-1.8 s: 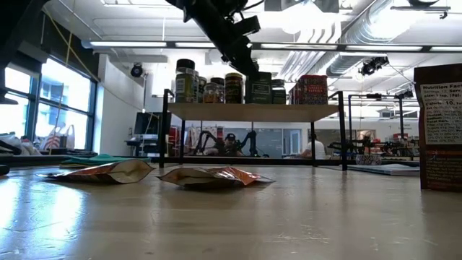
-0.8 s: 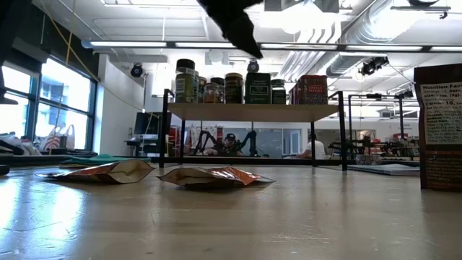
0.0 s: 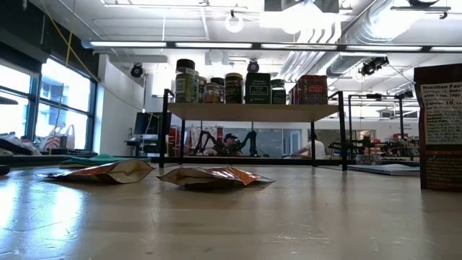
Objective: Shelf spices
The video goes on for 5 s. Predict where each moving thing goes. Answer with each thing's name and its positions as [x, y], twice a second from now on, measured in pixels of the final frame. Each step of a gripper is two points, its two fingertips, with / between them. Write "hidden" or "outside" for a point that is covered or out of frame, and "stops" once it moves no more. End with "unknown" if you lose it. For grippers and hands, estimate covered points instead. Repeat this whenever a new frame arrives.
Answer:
orange taco seasoning packet: [445, 128] [445, 128] [445, 128] [445, 128] [445, 128] [435, 121] [388, 89] [341, 57] [293, 31] [285, 51] [287, 68]
robot's left gripper: outside outside [183, 7]/outside [184, 10]/outside [184, 13]/outside [186, 16]/[187, 1] [186, 22]/[185, 7] [185, 22]/[184, 9] [183, 22]/[181, 8] stops
robot's right gripper: outside outside outside outside outside/[434, 67] outside outside [383, 32]/[382, 32] outside [291, 30]/[291, 30] [289, 53]/[289, 53]

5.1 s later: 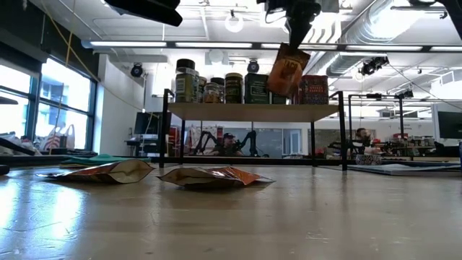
orange taco seasoning packet: [288, 71] [286, 77] [288, 80] [287, 83] [283, 82] [281, 82] stops
robot's left gripper: [182, 22]/[180, 6] [182, 22]/[181, 6] [184, 21]/[182, 5] [186, 18]/[184, 0] [186, 18]/[184, 0] [186, 18]/[184, 0] [186, 18]/[184, 0] [186, 18]/[184, 0] [186, 18]/[184, 0] [186, 18]/[184, 0] [184, 16]/outside
robot's right gripper: [290, 54]/[290, 54] [288, 61]/[288, 61] [288, 61]/[288, 61] [288, 68]/[288, 68] [281, 68]/[281, 68] [279, 67]/[279, 67] [279, 68]/[279, 68] [280, 70]/[280, 70] [279, 71]/[279, 71] [280, 71]/[279, 69] [284, 33]/[283, 31]

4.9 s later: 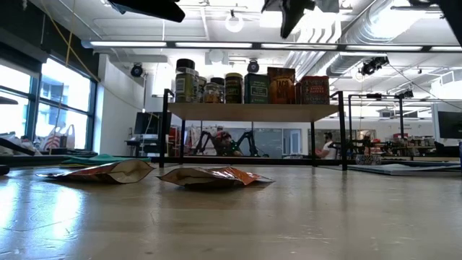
orange taco seasoning packet: [215, 177] [215, 177] [215, 177] [229, 177] [243, 177] [254, 178] [253, 178] [248, 172] [253, 139] [257, 105] [248, 96]
robot's left gripper: [185, 18]/outside [170, 7]/outside [173, 81]/[179, 59] [178, 133]/[189, 119] [201, 166]/[215, 154] [206, 161]/[220, 149] [211, 159]/[223, 146] [214, 168]/[225, 155] [217, 128]/[228, 115] [219, 102]/[218, 80] [247, 79]/[237, 51]
robot's right gripper: [282, 40]/[280, 39] outside [299, 58]/[296, 68] [251, 155]/[253, 160] [270, 176]/[266, 172] [311, 157]/[298, 152] [320, 190]/[304, 179] [306, 198]/[305, 197] [270, 93]/[270, 93] [266, 48]/[266, 48] [256, 37]/[256, 37]

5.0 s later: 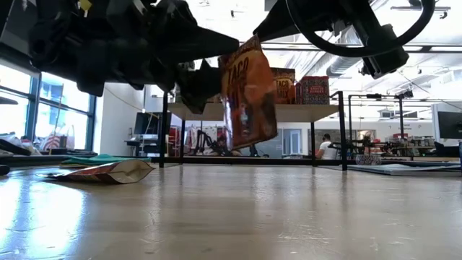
orange taco seasoning packet: [248, 96] [234, 107] [234, 110] [240, 114] [257, 123] [256, 122] [252, 125] [247, 130] [249, 131] [258, 107] [270, 46]
robot's left gripper: [247, 79]/[237, 51] [243, 71]/[243, 70] [242, 81]/[242, 81] [241, 81]/[241, 81] [240, 101]/[235, 81] [237, 111]/[237, 92] [237, 104]/[237, 91] [236, 98]/[236, 98] [237, 98]/[237, 98] [233, 97]/[231, 85] [205, 120]/[204, 108]
robot's right gripper: [256, 37]/[256, 37] [267, 56]/[266, 55] [262, 41]/[258, 45] [246, 58]/[245, 62] [258, 53]/[258, 53] [261, 42]/[261, 42] [252, 79]/[252, 79] [242, 55]/[241, 58] [244, 87]/[242, 91] [255, 88]/[255, 88] [273, 8]/[273, 8]

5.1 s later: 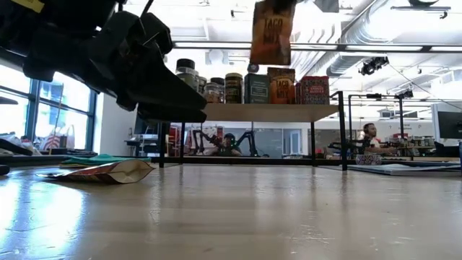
orange taco seasoning packet: [272, 32] [284, 74] [284, 80] [287, 82] [286, 82] [284, 83] [289, 95] [296, 114] [298, 148] [298, 169] [288, 171]
robot's left gripper: [205, 119]/[205, 107] [205, 119]/[205, 107] [205, 119]/[205, 107] [205, 119]/[205, 107] [205, 119]/[205, 107] [205, 119]/[205, 107] [205, 119]/[205, 107] [207, 115]/[207, 103] [224, 94]/[225, 81] [227, 98]/[228, 89] [225, 101]/[227, 90]
robot's right gripper: [274, 10]/[274, 10] [284, 53]/[284, 53] [283, 65]/[283, 65] [285, 66]/[285, 65] [285, 66]/[284, 65] [284, 64]/[282, 63] [289, 56]/[287, 52] [285, 37]/[284, 32] [334, 55]/[327, 57] [296, 159]/[297, 156] [281, 137]/[278, 137]

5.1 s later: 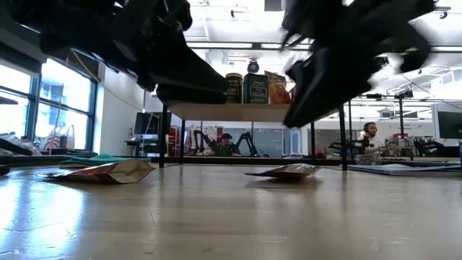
orange taco seasoning packet: [285, 172] [285, 172] [285, 172] [284, 172] [288, 160] [296, 140] [302, 123] [301, 120] [296, 130] [293, 129] [300, 107]
robot's left gripper: [226, 101]/[228, 90] [249, 131]/[251, 123] [246, 142]/[248, 135] [246, 142]/[248, 135] [245, 142]/[246, 135] [252, 122]/[253, 122] [261, 105]/[265, 105] [269, 90]/[271, 88] [269, 98]/[269, 98] [274, 89]/[274, 89] [263, 100]/[265, 98]
robot's right gripper: [289, 125]/[282, 125] [334, 187]/[317, 178] [309, 184]/[284, 159] [285, 188]/[271, 171] [287, 182]/[285, 179] [289, 119]/[289, 119] [292, 73]/[292, 73] [287, 66]/[287, 66] [281, 52]/[280, 53] [285, 78]/[279, 81] [289, 84]/[289, 84]

